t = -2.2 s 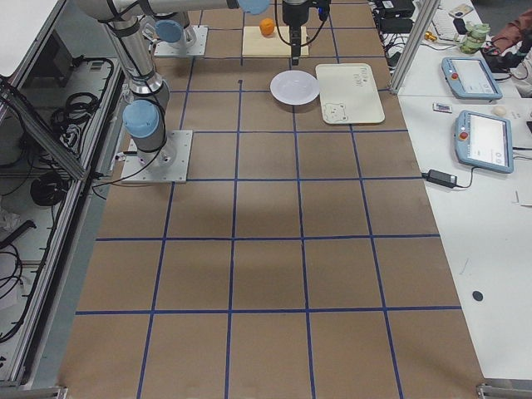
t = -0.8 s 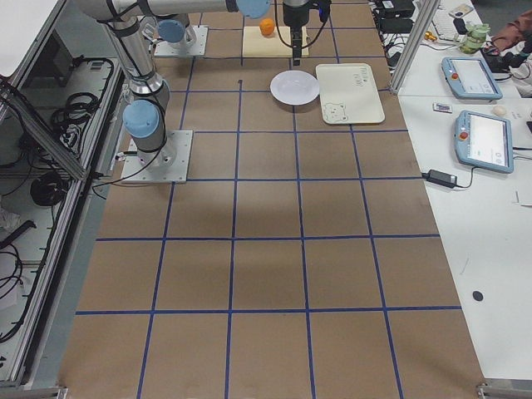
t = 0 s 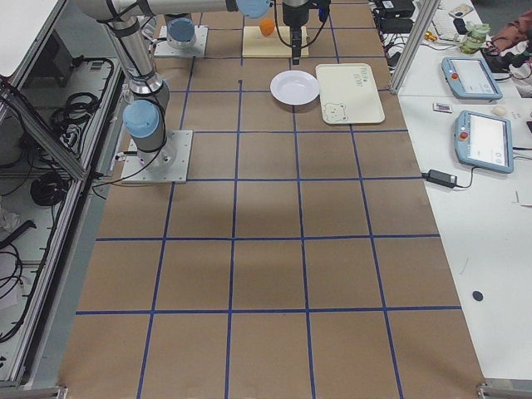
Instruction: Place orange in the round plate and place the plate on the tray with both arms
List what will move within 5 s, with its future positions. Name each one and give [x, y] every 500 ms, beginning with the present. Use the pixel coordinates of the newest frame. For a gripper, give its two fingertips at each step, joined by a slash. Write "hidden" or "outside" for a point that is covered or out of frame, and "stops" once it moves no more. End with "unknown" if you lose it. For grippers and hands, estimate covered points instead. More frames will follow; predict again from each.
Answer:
orange: [267, 27] [267, 27] [272, 27] [277, 28] [282, 38] [287, 59] [290, 73] [291, 79] [291, 85] stops
left gripper: [267, 26]/[267, 18] [268, 30]/[268, 22] [272, 31]/[272, 23] [277, 31]/[277, 24] [282, 40]/[282, 32] [287, 61]/[287, 53] [289, 68]/[289, 60] [288, 58]/[288, 51] [288, 49]/[288, 41] outside outside
right gripper: [296, 65]/[296, 60] [296, 66]/[296, 61] [297, 68]/[297, 63] [297, 69]/[297, 64] [297, 70]/[297, 65] [297, 71]/[297, 66] [297, 73]/[297, 68] [298, 75]/[298, 70] [298, 77]/[298, 72] [296, 85]/[296, 87] [294, 93]/[294, 101]

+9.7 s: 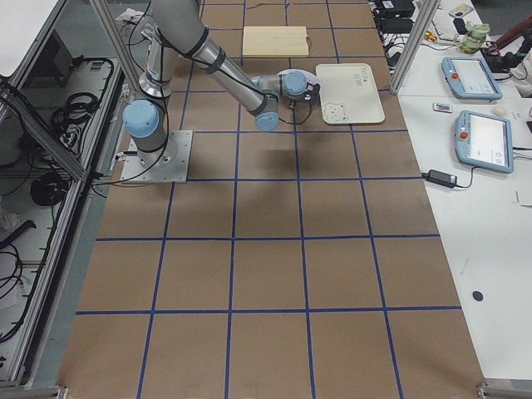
orange: hidden hidden hidden hidden [306, 75] [308, 70] [323, 65] [350, 66] [352, 70] [348, 75] [346, 79]
white round plate: [298, 84] [298, 84] [299, 84] [301, 83] [303, 81] [306, 76] [321, 72] [349, 72] [352, 75] [349, 80] [347, 84]
right gripper: [294, 96]/[294, 101] [295, 95]/[295, 99] [296, 93]/[296, 97] [298, 91]/[298, 95] [300, 88]/[300, 93] [303, 83]/[303, 87] [319, 78]/[319, 82] [347, 78]/[347, 82] [351, 82]/[351, 87] [350, 88]/[350, 92] [350, 91]/[350, 96]

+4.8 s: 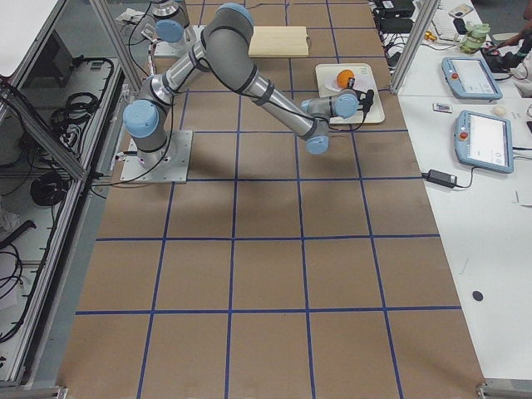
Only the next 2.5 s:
right gripper: [349, 91]/[349, 96] [351, 90]/[351, 97] [338, 82]/[338, 86] [323, 74]/[323, 73] [309, 65]/[309, 61] [297, 58]/[297, 53]

